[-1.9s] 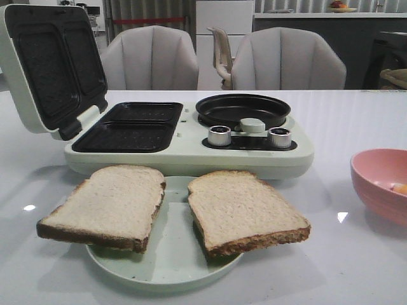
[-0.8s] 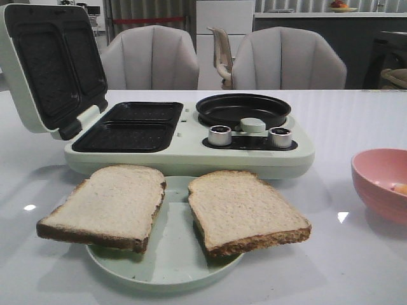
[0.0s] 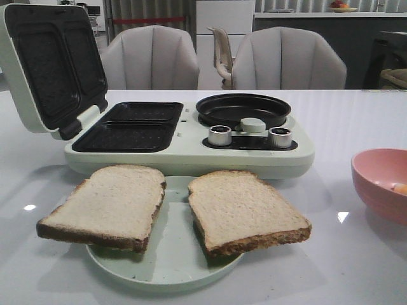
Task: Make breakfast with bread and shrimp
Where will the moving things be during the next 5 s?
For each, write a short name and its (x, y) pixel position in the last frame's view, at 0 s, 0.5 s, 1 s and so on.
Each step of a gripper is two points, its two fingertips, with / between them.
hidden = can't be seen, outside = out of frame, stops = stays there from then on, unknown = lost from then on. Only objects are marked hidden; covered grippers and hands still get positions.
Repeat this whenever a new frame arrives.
bread slice with dark crust: (106, 207) (106, 207) (106, 207) (106, 207) (106, 207) (106, 204) (109, 191) (113, 103) (121, 84) (130, 86) (138, 89)
robot's left gripper: outside outside outside (10, 200)/(7, 260) (82, 191)/(76, 241) (77, 189)/(76, 226) (75, 185)/(75, 204) (32, 55)/(38, 76) (48, 7)/(56, 25) (108, 5)/(112, 18) (119, 58)/(122, 69)

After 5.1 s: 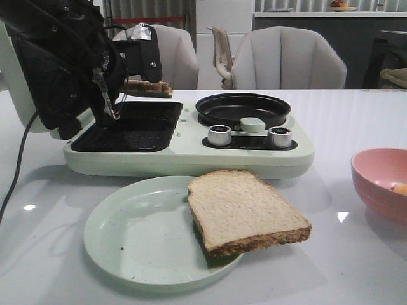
bread slice with dark crust: (140, 89) (139, 101) (138, 104) stops
bread slice with golden crust: (245, 212) (245, 212) (245, 212) (245, 212) (245, 212) (245, 212) (245, 212) (245, 212) (245, 212) (244, 213) (236, 207)
robot's left gripper: (119, 61)/(121, 72) (111, 53)/(117, 82) (92, 32)/(105, 65) (13, 11)/(54, 33) outside outside outside outside outside stops
robot's right gripper: outside outside outside outside outside outside (364, 180)/outside (267, 194)/(317, 215) (232, 179)/(272, 194) (233, 204)/(268, 217) (240, 181)/(258, 188)

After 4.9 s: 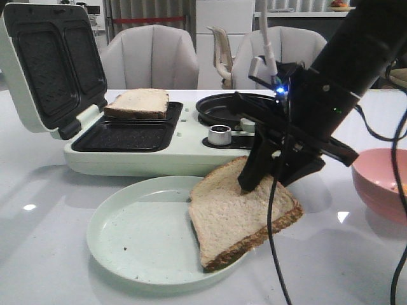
bread slice with golden crust: (241, 212) (192, 170) (143, 128) (117, 109) (125, 122) (128, 126) stops
robot's right gripper: (240, 190)/(258, 196) (216, 55)/(233, 66) (136, 58)/(151, 66) (116, 88)/(140, 100) (134, 99)/(160, 111) (186, 61)/(214, 65) (287, 45)/(313, 44) (372, 81)/(401, 77) (388, 95)/outside stops

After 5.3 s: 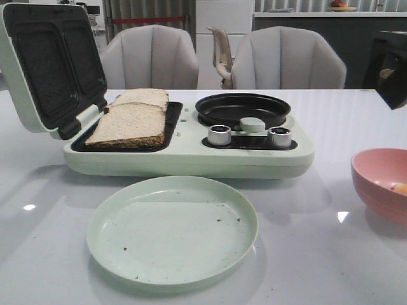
mint green sandwich maker lid: (53, 70) (55, 70) (107, 80) (128, 113) stops
pink bowl: (393, 185) (393, 185) (393, 185) (393, 185) (393, 185) (393, 185) (393, 185) (393, 185) (391, 169) (375, 97) (351, 46)
orange and white shrimp: (402, 189) (402, 189) (402, 189) (402, 189) (402, 189) (402, 189) (402, 189) (402, 189) (399, 173) (379, 101) (353, 54)
robot's left gripper: outside (5, 36)/(12, 34) (68, 18)/(73, 14) (107, 6)/(112, 4) outside/(5, 51) outside outside stops
robot's right gripper: (388, 94)/outside (388, 94)/outside (388, 93)/outside (388, 93)/outside (388, 93)/outside (384, 93)/outside outside outside outside outside outside

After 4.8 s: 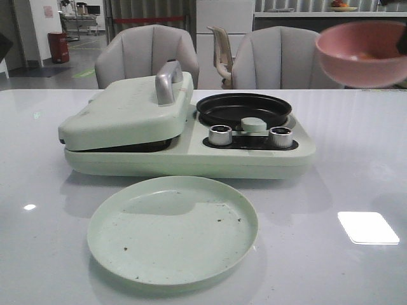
pink bowl: (365, 54) (332, 35) (298, 16) (272, 3) (274, 11) (275, 16) (275, 20) (279, 16) (278, 31) (282, 33) (288, 31)
orange and white shrimp: (367, 58) (334, 47) (300, 36) (268, 37) (241, 85) (224, 114) stops
orange and white shrimp: hidden hidden hidden hidden hidden (268, 48) (268, 55) (269, 49) (271, 64) (260, 87) (246, 111)
robot's right gripper: outside outside outside outside outside outside outside outside (278, 2)/outside outside outside

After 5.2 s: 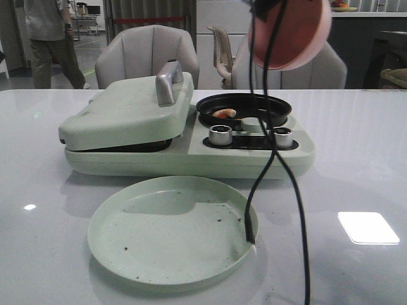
pink bowl: (290, 30) (354, 116) (405, 183) (403, 179) stops

